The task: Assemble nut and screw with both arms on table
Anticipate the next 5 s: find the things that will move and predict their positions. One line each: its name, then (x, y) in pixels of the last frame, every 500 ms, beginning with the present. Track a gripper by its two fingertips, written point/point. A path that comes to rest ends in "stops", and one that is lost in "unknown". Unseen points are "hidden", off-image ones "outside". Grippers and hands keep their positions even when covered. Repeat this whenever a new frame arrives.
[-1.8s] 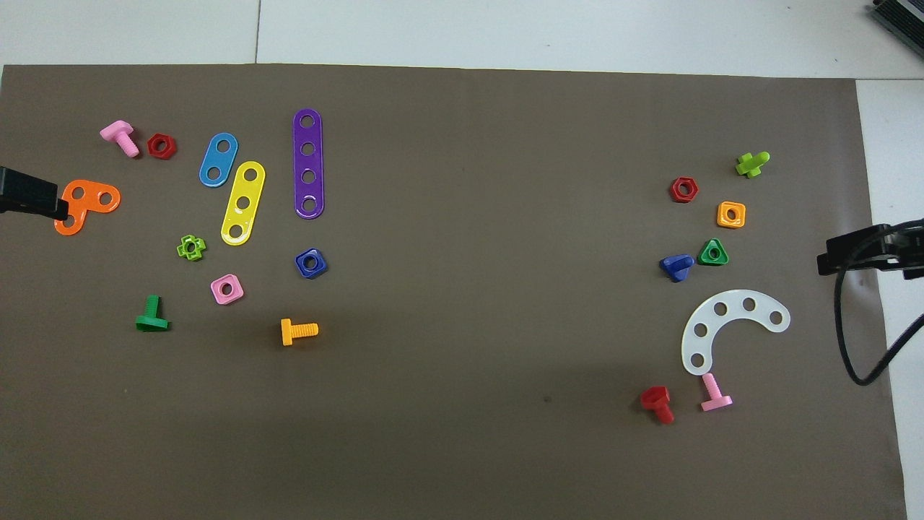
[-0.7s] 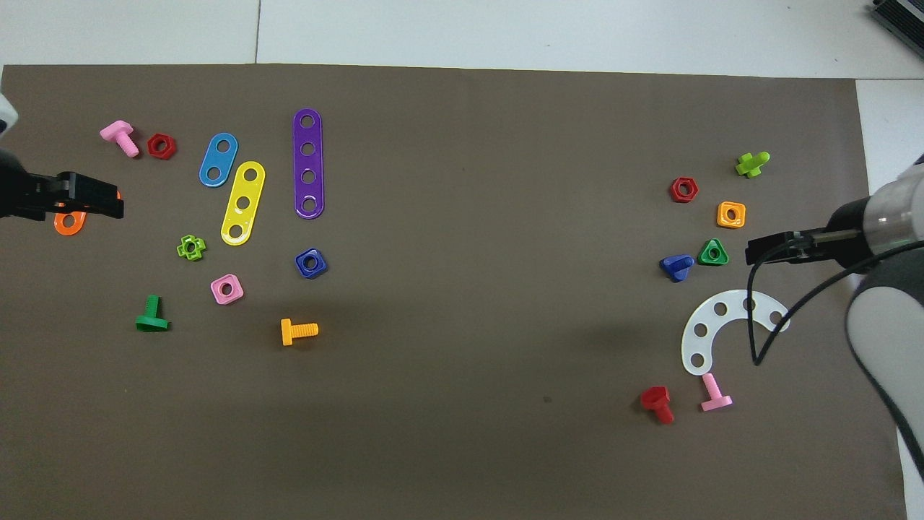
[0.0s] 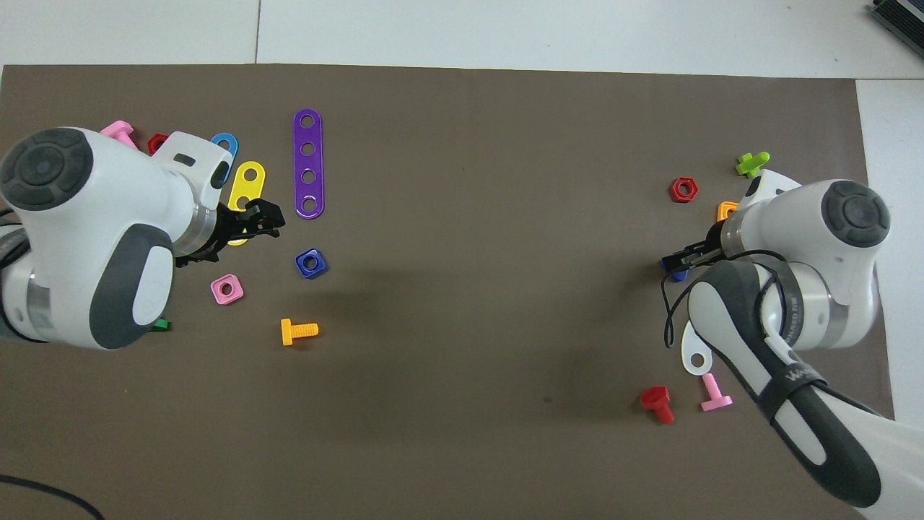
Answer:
blue square nut: (310, 263) (310, 263) (310, 263) (310, 263) (311, 263) (308, 254) (296, 234) (281, 214) (273, 202) (297, 207) (325, 212)
blue screw: (677, 267) (677, 267) (677, 267) (677, 267) (675, 267) (644, 243) (547, 223) hidden hidden hidden (426, 247)
robot's left gripper: (272, 228)/(217, 251) (303, 220)/(260, 248) (318, 226)/(283, 251) (327, 243)/(293, 265) (326, 249)/(296, 266) (318, 250)/(296, 260) (306, 222)/(282, 233) (290, 199)/(265, 211) (285, 190)/(260, 203) (291, 188)/(266, 201) (337, 199)/(312, 211)
robot's right gripper: (712, 245)/(670, 261) (697, 248)/(667, 260) (688, 254)/(663, 264) (687, 255)/(668, 264) (681, 259)/(671, 263) (674, 243)/(665, 247) (563, 205)/(551, 206) (452, 219)/(440, 218) (427, 229)/(416, 228) (436, 241)/(419, 241) (516, 199)/(460, 192)

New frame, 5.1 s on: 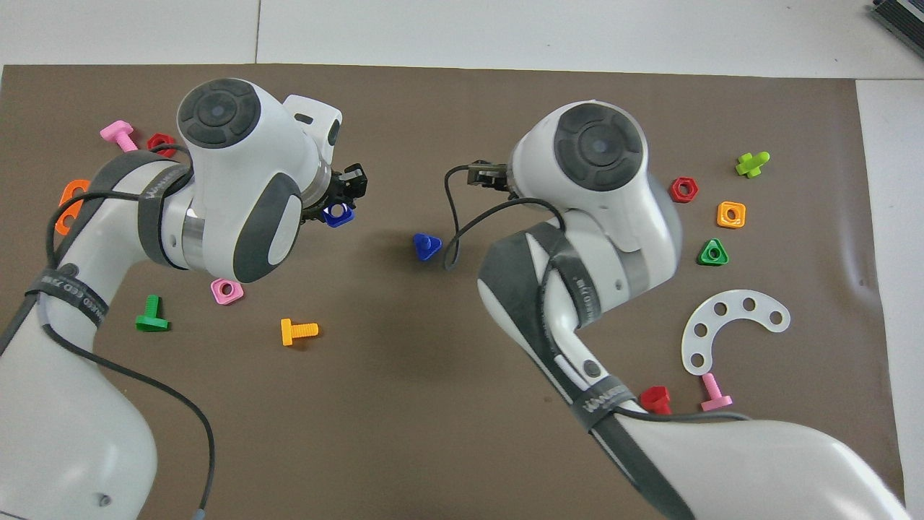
blue square nut: (338, 214) (388, 223) (415, 234) (424, 243) (427, 253) stops
robot's left gripper: (350, 200)/(325, 212) (404, 210)/(380, 222) (424, 220)/(401, 231) (428, 229)/(405, 239) (437, 239)/(414, 249) (437, 246)/(415, 256) (445, 224)/(401, 245) (367, 175)/(316, 201) (207, 175)/(145, 186) (108, 190)/(36, 189) (65, 189)/outside
robot's right gripper: (553, 187)/(495, 179) (736, 172)/(667, 165) (857, 236)/(781, 232) (923, 267)/(849, 263) outside/(866, 249) outside/(852, 274) (910, 277)/(830, 272) stops

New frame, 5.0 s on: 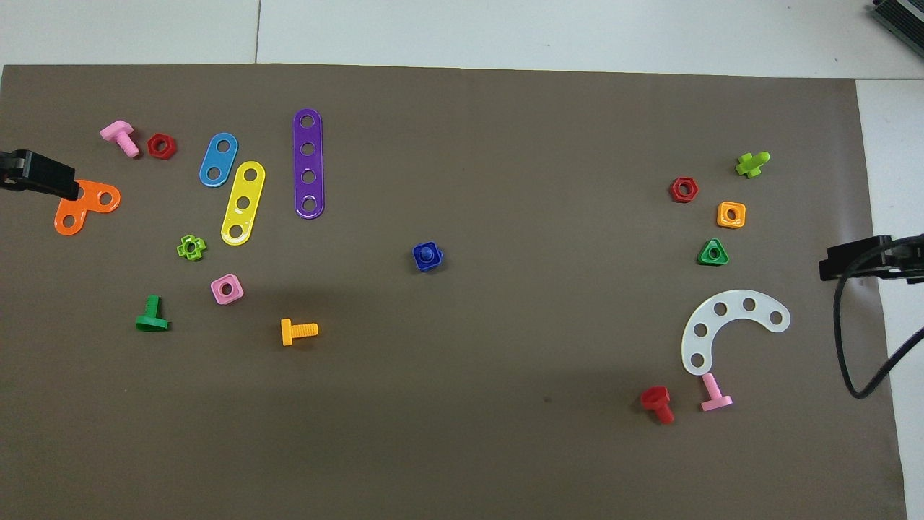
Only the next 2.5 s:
robot's left gripper: (66, 188)/outside (68, 197)/outside (67, 199)/outside (64, 205)/outside (57, 206)/outside (56, 207)/outside
robot's right gripper: (909, 273)/(827, 270) (901, 261)/(821, 258) (903, 262)/(822, 259) (906, 251)/(824, 248) stops

